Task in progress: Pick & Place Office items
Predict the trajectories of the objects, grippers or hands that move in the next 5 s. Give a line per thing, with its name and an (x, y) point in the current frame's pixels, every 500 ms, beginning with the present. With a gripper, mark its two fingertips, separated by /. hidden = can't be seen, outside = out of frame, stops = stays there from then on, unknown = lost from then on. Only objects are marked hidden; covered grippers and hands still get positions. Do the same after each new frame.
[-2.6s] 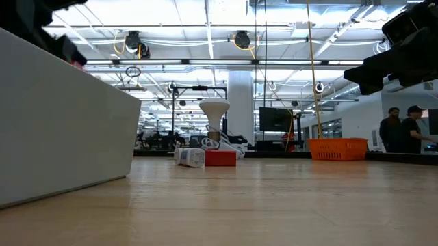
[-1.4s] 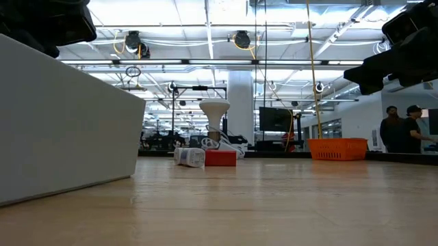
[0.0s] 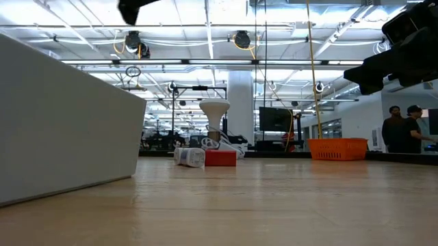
red box: (220, 158) (220, 158) (221, 158) (221, 158) (222, 158) (223, 158) (229, 159) (235, 144) (226, 102) (208, 52) (173, 46)
robot's left gripper: outside (203, 52)/(211, 45) (199, 120)/(213, 117) (215, 150)/(228, 151) (221, 154)/(229, 157) (221, 155)/(228, 158) (219, 166)/(224, 169) (222, 165)/(228, 168) (227, 95)/(234, 90) (214, 39)/(218, 28) (175, 62)/(178, 50)

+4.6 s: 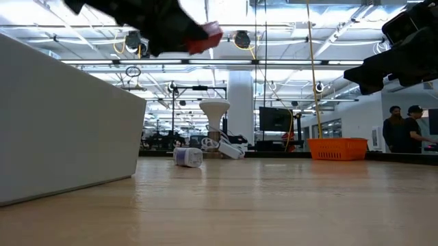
red box: (203, 38) (162, 49) (140, 21) hidden hidden hidden hidden (8, 26) hidden hidden hidden
robot's left gripper: (204, 46)/(208, 35) (167, 60)/(169, 46) (150, 34)/(144, 11) (128, 3)/outside outside outside outside outside outside outside (13, 92)/outside

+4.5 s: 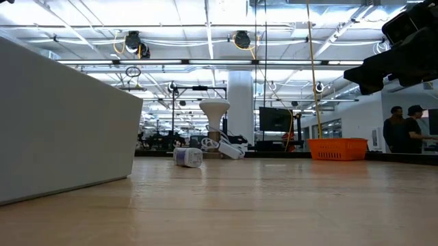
robot's left gripper: outside (10, 92)/outside (40, 93)/outside (113, 43)/outside (179, 70)/(180, 52) (190, 112)/(198, 103) (184, 126)/(198, 117) (186, 148)/(197, 147) (179, 152)/(189, 152) stops

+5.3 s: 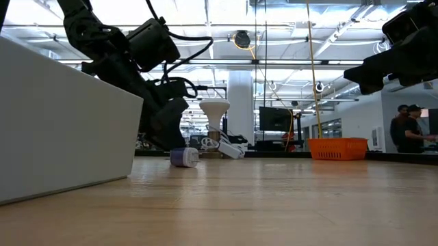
green and white charger: hidden (187, 153) (188, 137) (175, 71) (149, 22) hidden hidden hidden (101, 74) hidden hidden
robot's left gripper: (181, 153)/(187, 153) (186, 149)/(192, 149) (187, 135)/(193, 134) (177, 72)/(181, 67) (157, 28)/(156, 19) outside outside (114, 26)/(97, 7) (115, 69)/(103, 56) (118, 89)/(110, 79) (119, 122)/(113, 115)

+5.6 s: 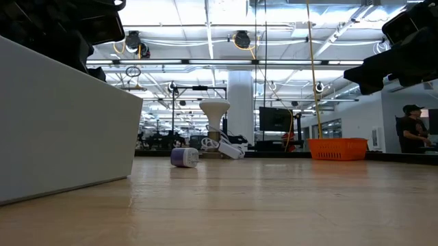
robot's left gripper: (119, 121)/(114, 114) (120, 121)/(114, 114) (122, 122)/(113, 110) (129, 85)/(118, 63) (177, 19)/outside (199, 48)/(199, 19) (196, 95)/(199, 83) (191, 141)/(196, 138) (188, 151)/(190, 145) (190, 149)/(189, 146) (190, 150)/(190, 149)

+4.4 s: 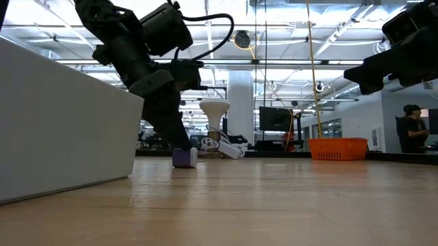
purple and white charger: (185, 158) (185, 158) (185, 158) (185, 158) (185, 158) (185, 158) (185, 158) (184, 151) (181, 122) (174, 105) (170, 94)
robot's left gripper: (189, 150)/(189, 146) (190, 148)/(190, 147) (186, 161)/(186, 162) (187, 162)/(186, 163) (187, 162)/(186, 163) (187, 162)/(186, 164) (187, 162)/(186, 164) (186, 160)/(186, 162) (186, 124)/(186, 122) (185, 103)/(184, 100) (172, 85)/(169, 78)

